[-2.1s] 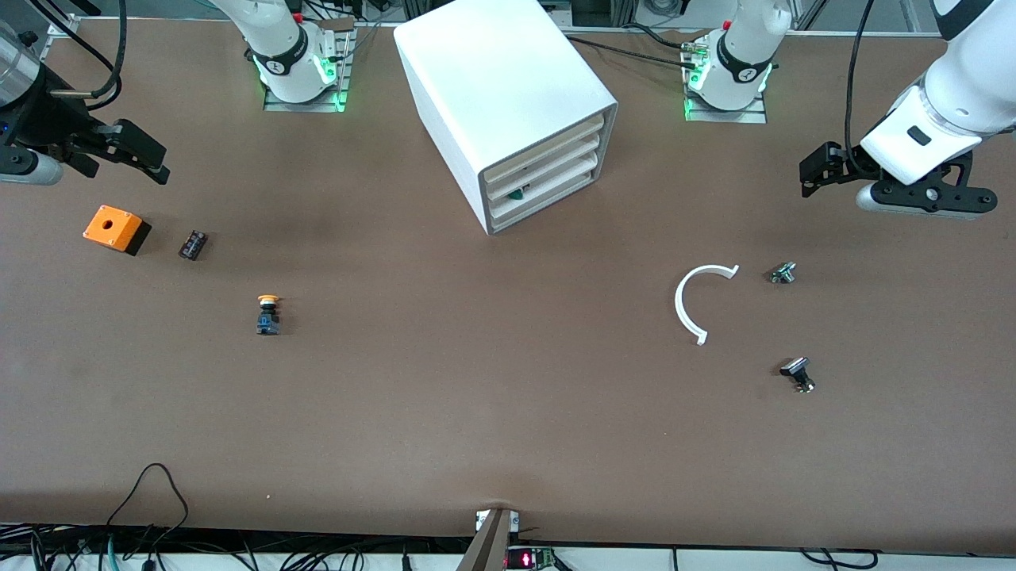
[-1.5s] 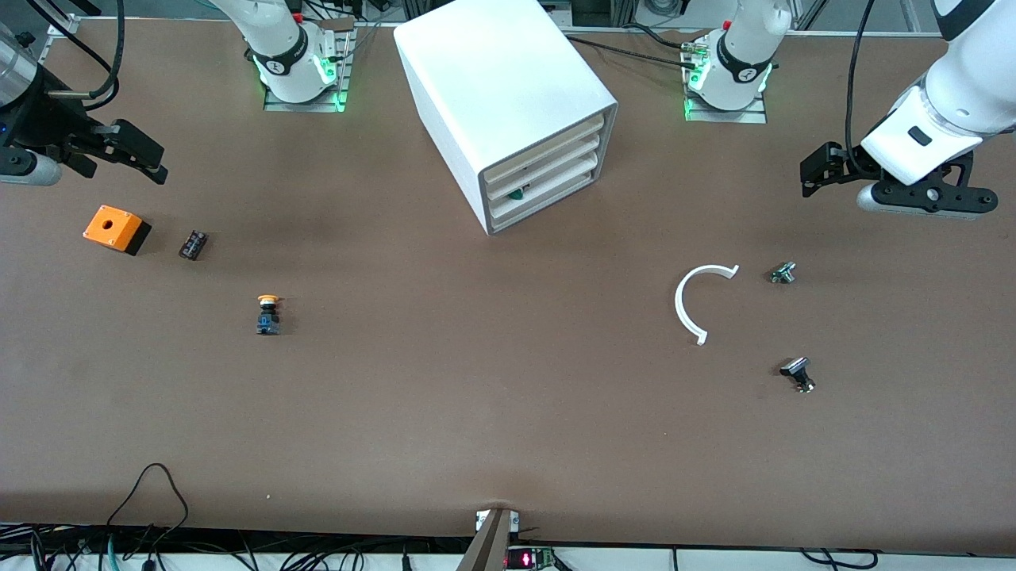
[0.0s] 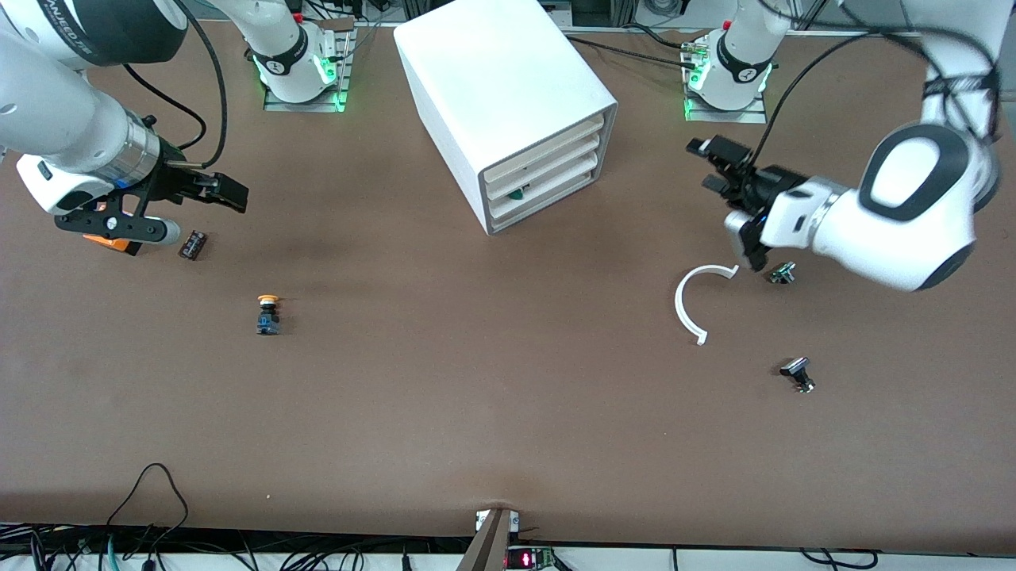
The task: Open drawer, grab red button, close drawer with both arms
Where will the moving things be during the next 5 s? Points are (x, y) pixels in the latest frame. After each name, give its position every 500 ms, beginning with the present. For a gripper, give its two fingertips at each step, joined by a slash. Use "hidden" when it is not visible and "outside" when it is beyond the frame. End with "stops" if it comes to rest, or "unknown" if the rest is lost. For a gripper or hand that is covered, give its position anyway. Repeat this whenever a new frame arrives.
white drawer: (522, 124) (522, 124) (522, 124) (522, 124) (522, 124) (522, 124) (528, 133) (548, 166) (564, 194) (568, 201) (568, 201)
red push button: hidden hidden hidden hidden hidden hidden hidden (555, 187) (573, 216) (576, 224) (576, 224)
robot's left gripper: (689, 145)/(703, 178) (644, 165)/(652, 191) (605, 172)/(602, 190) (593, 167)/(591, 185) (579, 154)/(576, 172) (564, 150)/(563, 159) (566, 154)/(565, 158) (595, 191)/(595, 195) (611, 220)/(610, 224) (620, 230)/(619, 244) (658, 222)/(661, 252)
robot's right gripper: (182, 199)/(240, 207) (216, 211)/(270, 220) (257, 220)/(310, 230) (280, 222)/(332, 235) (305, 221)/(356, 235) (324, 221)/(375, 237) (344, 225)/(394, 243) (384, 235)/(433, 254) (439, 252)/(490, 265) (504, 252)/(553, 268) (544, 235)/(591, 249)

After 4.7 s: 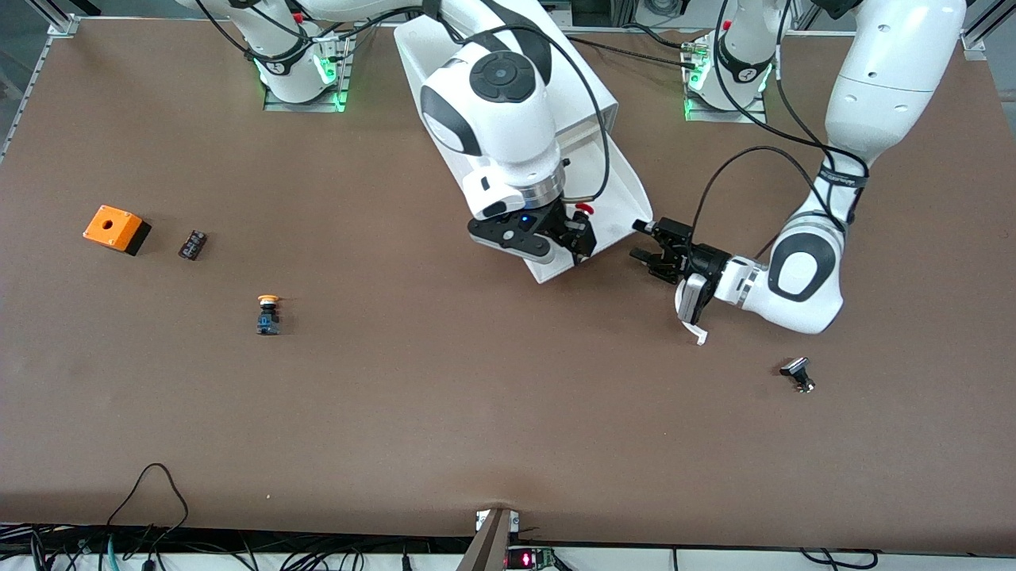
white drawer: (568, 201) (568, 201) (568, 201) (568, 201) (568, 201) (568, 201) (568, 201) (568, 201) (566, 198) (556, 184) (538, 151)
red push button: (576, 224) (576, 224) (576, 224) (576, 225) (560, 236) (480, 269) (375, 292) (317, 305) (310, 308) stops
robot's left gripper: (632, 225)/(630, 249) (673, 218)/(684, 247) (707, 208)/(746, 231) (781, 221)/(842, 242) (795, 249)/(858, 262) (780, 244)/(843, 254) (714, 260)/(766, 256) (610, 272)/(654, 259) (587, 269)/(626, 251) (569, 252)/(608, 235) (547, 218)/(587, 202)
robot's right gripper: (528, 246)/(575, 261) (551, 230)/(596, 243) (558, 225)/(600, 236) (572, 228)/(591, 233) (553, 246)/(573, 252) (455, 279)/(478, 282) (354, 306)/(377, 304) (299, 315)/(319, 312) (294, 311)/(312, 308) (266, 315)/(307, 310) (204, 306)/(252, 304)

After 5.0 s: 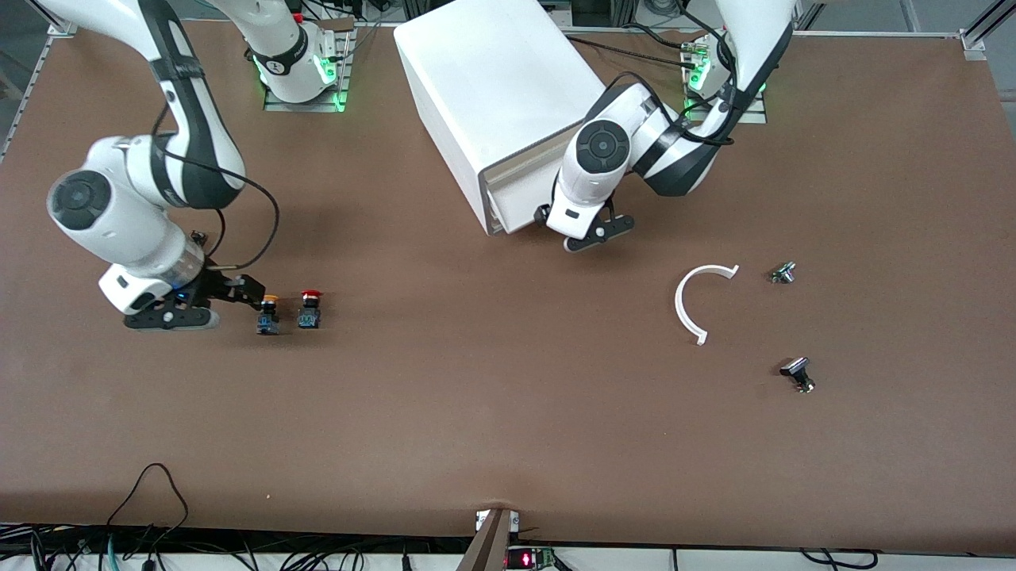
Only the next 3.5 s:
white drawer: (540, 154) (523, 125) stops
robot's left gripper: (549, 222)/(589, 207) (534, 192)/(573, 175) (531, 186)/(570, 170) (562, 211)/(605, 192) (646, 233)/(698, 227) (746, 216)/(807, 227) (845, 221)/(910, 233) (842, 217)/(904, 228)
robot's right gripper: (209, 308)/(257, 307) (164, 263)/(217, 262) (106, 212)/(169, 211) (95, 190)/(159, 194) (97, 184)/(162, 190) (91, 172)/(158, 176) (75, 167)/(144, 171) (77, 171)/(146, 175)

